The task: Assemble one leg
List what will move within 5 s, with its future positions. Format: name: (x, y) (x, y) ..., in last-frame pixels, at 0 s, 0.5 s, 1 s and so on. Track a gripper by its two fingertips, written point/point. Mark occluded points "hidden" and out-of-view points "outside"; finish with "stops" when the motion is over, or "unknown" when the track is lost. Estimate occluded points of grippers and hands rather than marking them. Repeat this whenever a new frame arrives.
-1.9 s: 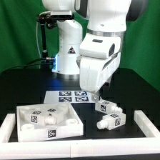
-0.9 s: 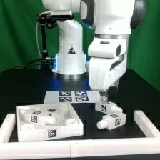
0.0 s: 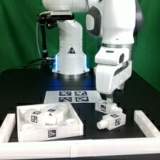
white table leg: (108, 107) (108, 107) (108, 107) (109, 106) (98, 103) (85, 99) (80, 98) stops
gripper: (112, 103)/(119, 96) (111, 107)/(119, 99) (105, 112)/(113, 104) (107, 109)/(111, 106) (89, 102)/(93, 98) (79, 100)/(83, 97) (80, 101)/(90, 95) (86, 99)/(102, 92) (86, 97)/(104, 92) (89, 98)/(112, 94) (94, 98)/(119, 98)

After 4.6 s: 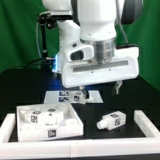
white table leg: (112, 121) (112, 121) (112, 121) (112, 121) (112, 121) (112, 121) (114, 122) (117, 108) (120, 99) (119, 98) (117, 99)
gripper: (89, 98)/(112, 95) (94, 101)/(119, 101) (95, 106)/(119, 102) (104, 107)/(128, 107) (102, 108)/(126, 108) (106, 118)/(128, 120) (111, 119)/(124, 121) (113, 108)/(122, 108) (119, 96)/(128, 97) (116, 95)/(125, 95) (114, 99)/(123, 99)

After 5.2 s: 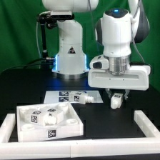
gripper: (114, 99)/(123, 99) (96, 87)/(115, 87) (91, 81)/(111, 79) (76, 83)/(96, 81) (68, 85)/(88, 81) (58, 84)/(78, 82) (55, 84)/(75, 82) (41, 87)/(59, 87) (40, 88)/(58, 88) (32, 92)/(44, 95) (34, 93)/(45, 96)

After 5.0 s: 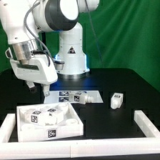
white square tabletop: (49, 122) (49, 122) (49, 122) (49, 122) (51, 122) (65, 123) (92, 127) (94, 127) (113, 127) (116, 127) (117, 127)
white table leg: (40, 118) (40, 118) (40, 118) (40, 118) (47, 118) (66, 123) (92, 129) (95, 129) (113, 129) (117, 128) (118, 128)
white table leg: (51, 114) (51, 114) (51, 114) (51, 114) (52, 114) (64, 116) (92, 120) (96, 121) (113, 121) (117, 121) (118, 121)
gripper: (34, 93)/(45, 96) (40, 96)/(47, 101) (47, 98)/(55, 104) (46, 102)/(54, 109) (49, 105)/(52, 107) (61, 109)/(62, 110) (95, 113)/(95, 114) (96, 113)/(97, 114) (116, 113)/(116, 114) (117, 113)/(118, 114) (116, 108)/(119, 114)

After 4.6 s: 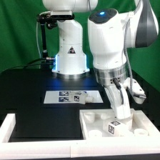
gripper: (117, 113)/(118, 114) (115, 102)/(119, 111) (111, 94)/(116, 103) (108, 88)/(116, 97) (105, 88)/(114, 96) (92, 84)/(98, 92) (87, 84)/(92, 91) (85, 88)/(86, 97) (82, 90)/(84, 100) (83, 93)/(85, 97) (91, 93)/(95, 96)

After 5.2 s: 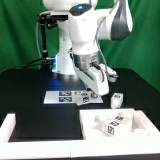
white table leg: (84, 98) (81, 99) (84, 99) (84, 99) (85, 99) stops
gripper: (90, 93)/(94, 97) (84, 94)/(90, 96) (85, 94)/(92, 95) (82, 94)/(90, 95) (82, 96)/(90, 95) (80, 96)/(88, 95) (75, 96)/(94, 93) (73, 99)/(92, 96) (78, 97)/(98, 95) (76, 97)/(96, 96) (77, 100)/(96, 98)

